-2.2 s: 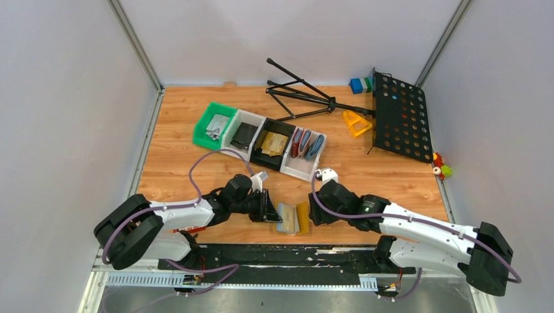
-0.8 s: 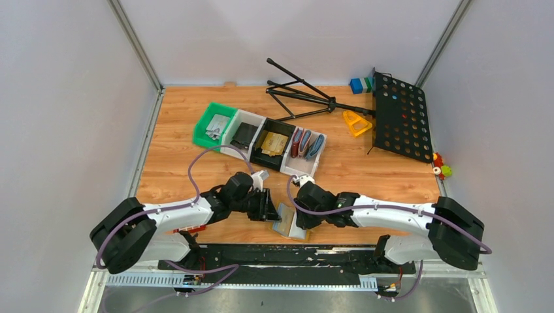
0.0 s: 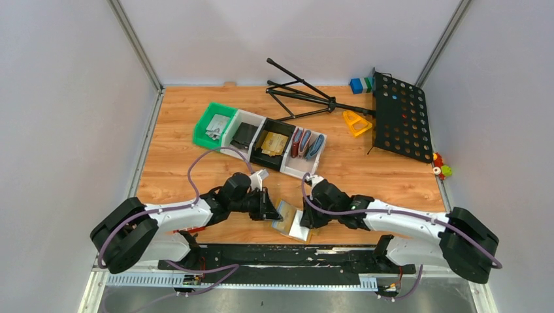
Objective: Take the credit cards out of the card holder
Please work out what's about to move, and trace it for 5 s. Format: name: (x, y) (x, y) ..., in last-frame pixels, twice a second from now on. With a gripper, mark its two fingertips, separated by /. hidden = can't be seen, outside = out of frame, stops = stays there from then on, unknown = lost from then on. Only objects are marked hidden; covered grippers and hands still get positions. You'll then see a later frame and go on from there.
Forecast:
tan card holder with clear sleeves: (293, 222) (295, 206) (296, 205) (294, 201) (296, 199) (296, 198) (291, 197) (282, 202) (269, 212) (265, 210) (264, 209)
gold credit card: (286, 218) (287, 204) (287, 202) (287, 200) (288, 198) (289, 197) (295, 196) (302, 189) (293, 167) (279, 146) (274, 143)
plain black credit card: hidden hidden hidden hidden hidden hidden hidden (273, 201) (260, 209) (256, 208) (256, 207)
robot's left gripper: (282, 218)/(282, 218) (283, 206)/(283, 206) (283, 205)/(283, 204) (283, 202)/(283, 202) (283, 199)/(283, 199) (283, 199)/(283, 198) (279, 197)/(279, 196) (269, 200)/(270, 199) (255, 211)/(257, 211) (252, 208)/(254, 208) (252, 208)/(254, 208)
robot's right gripper: (301, 224)/(303, 223) (290, 207)/(293, 207) (291, 205)/(295, 205) (292, 201)/(293, 202) (290, 198)/(291, 198) (293, 199)/(293, 199) (298, 197)/(298, 197) (309, 193)/(309, 193) (296, 164)/(296, 164) (276, 139)/(276, 139) (275, 139)/(275, 139)

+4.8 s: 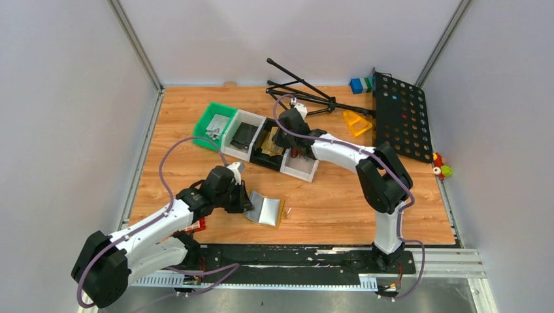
tan card holder with clear sleeves: (264, 209) (265, 209) (266, 208) (266, 210) (266, 213) (267, 214) (270, 216) stops
plain black credit card: (255, 207) (256, 206) (257, 206) (258, 206) (259, 209) (260, 210) (262, 212) (264, 213) stops
robot's right gripper: (275, 138)/(275, 138) (271, 136)/(279, 137) (282, 141)/(291, 140) (273, 198)/(279, 195) (270, 213)/(272, 212) (273, 217)/(274, 217) (269, 217)/(276, 215) (261, 217)/(273, 216) (262, 217)/(273, 217) (270, 219)/(277, 218) (277, 217)/(280, 217)

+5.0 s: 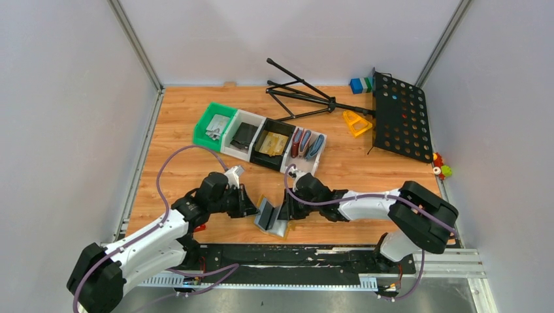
tan card holder with clear sleeves: (273, 218) (273, 218) (272, 219) (272, 218) (276, 215) (282, 210) (285, 206) (287, 203) stops
plain black credit card: (266, 214) (266, 214) (265, 215) (266, 215) (270, 212) (275, 206) (278, 203) (279, 200) (279, 198) stops
black credit card with chip: (274, 218) (278, 221) (276, 222) (278, 222) (283, 218) (290, 213) (294, 209) (297, 206) (297, 203) stops
robot's left gripper: (259, 211)/(260, 211) (258, 212)/(259, 212) (257, 212)/(262, 211) (260, 214)/(261, 214) (266, 210)/(266, 210) (271, 208)/(271, 208) (274, 202)/(274, 202) (273, 201)/(273, 201) stops
robot's right gripper: (278, 217)/(281, 216) (285, 208)/(285, 208) (280, 222)/(280, 222) (277, 221)/(277, 221) (276, 217)/(281, 217) (278, 212)/(282, 212) (284, 205)/(286, 206) (284, 204)/(287, 205) stops

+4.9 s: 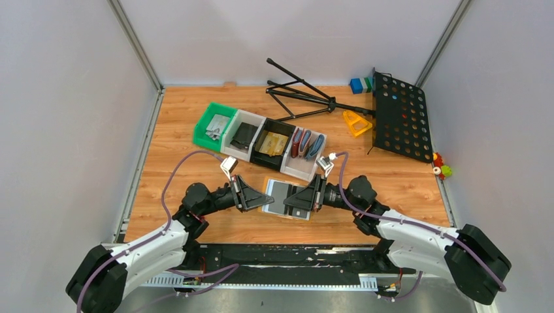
tan card holder with clear sleeves: (287, 199) (283, 199) (272, 210) (266, 214) stops
plain black credit card: (280, 197) (292, 197) (296, 194) (293, 194) (283, 198) (275, 202) (273, 202) (267, 191) (249, 142) hidden (244, 135)
black credit card with chip: (298, 201) (294, 201) (282, 212) (274, 216) stops
robot's left gripper: (273, 198)/(273, 198) (268, 198)/(268, 198) (258, 212)/(258, 212) (240, 200)/(253, 198) (265, 193)/(268, 194) (268, 195)/(269, 196) (270, 198)/(270, 198) (262, 188)/(262, 188) (232, 148)/(232, 148) (240, 130)/(240, 130) (241, 125)/(247, 128)
robot's right gripper: (284, 200)/(284, 200) (295, 200)/(295, 200) (301, 195)/(301, 195) (298, 197)/(298, 197) (286, 202)/(286, 202) (280, 205)/(280, 205) (279, 205)/(279, 205) (282, 202)/(287, 198) (299, 192)/(306, 188) (306, 188)/(314, 184) (305, 189)/(318, 183)

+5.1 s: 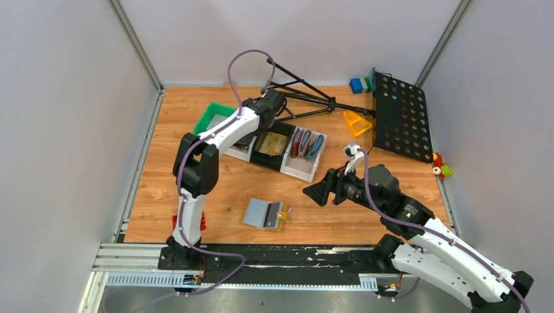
tan card holder with clear sleeves: (264, 214) (264, 214) (264, 214) (263, 214) (260, 214) (260, 214) (263, 213) (265, 213) (266, 212) (265, 209) (270, 205)
black credit card with chip: (273, 215) (273, 215) (272, 215) (271, 215) (269, 213) (268, 213) (272, 212) (274, 212) (274, 212) (272, 207) (275, 204)
robot's left gripper: (240, 126)/(247, 130) (231, 157)/(248, 161) (243, 202)/(254, 202) (247, 204)/(257, 205) (249, 206)/(258, 206) (251, 205)/(258, 205) (257, 206)/(263, 206) (261, 211)/(266, 211) (262, 211)/(266, 211) (266, 203)/(270, 202) (267, 205)/(271, 203)
robot's right gripper: (304, 190)/(318, 184) (290, 204)/(307, 198) (276, 229)/(294, 224) (276, 220)/(283, 220) (277, 217)/(279, 217) (277, 217)/(277, 217) (282, 216)/(282, 217) (278, 220)/(283, 220) (278, 220)/(278, 220) (275, 214)/(276, 214) (279, 211)/(279, 211)

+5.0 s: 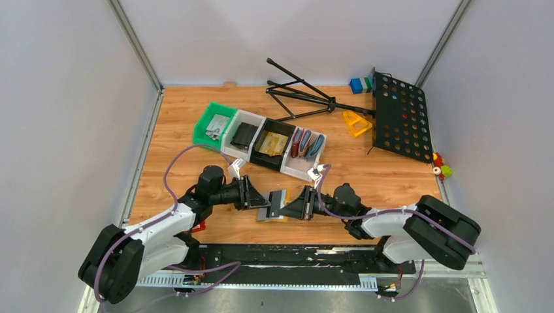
black credit card with chip: (275, 204) (277, 201) (276, 199) (274, 199) (274, 200) (272, 200) (273, 201) (274, 201) (274, 202) (273, 201) (267, 197)
robot's left gripper: (267, 205)/(270, 203) (272, 202)/(272, 201) (271, 200)/(271, 200) (267, 197)/(267, 197) (267, 199)/(267, 199) (265, 199)/(265, 199) (265, 199)/(265, 199) (267, 201)/(267, 200) (267, 200)/(267, 200) (266, 200)/(266, 200) (261, 196)/(261, 196)

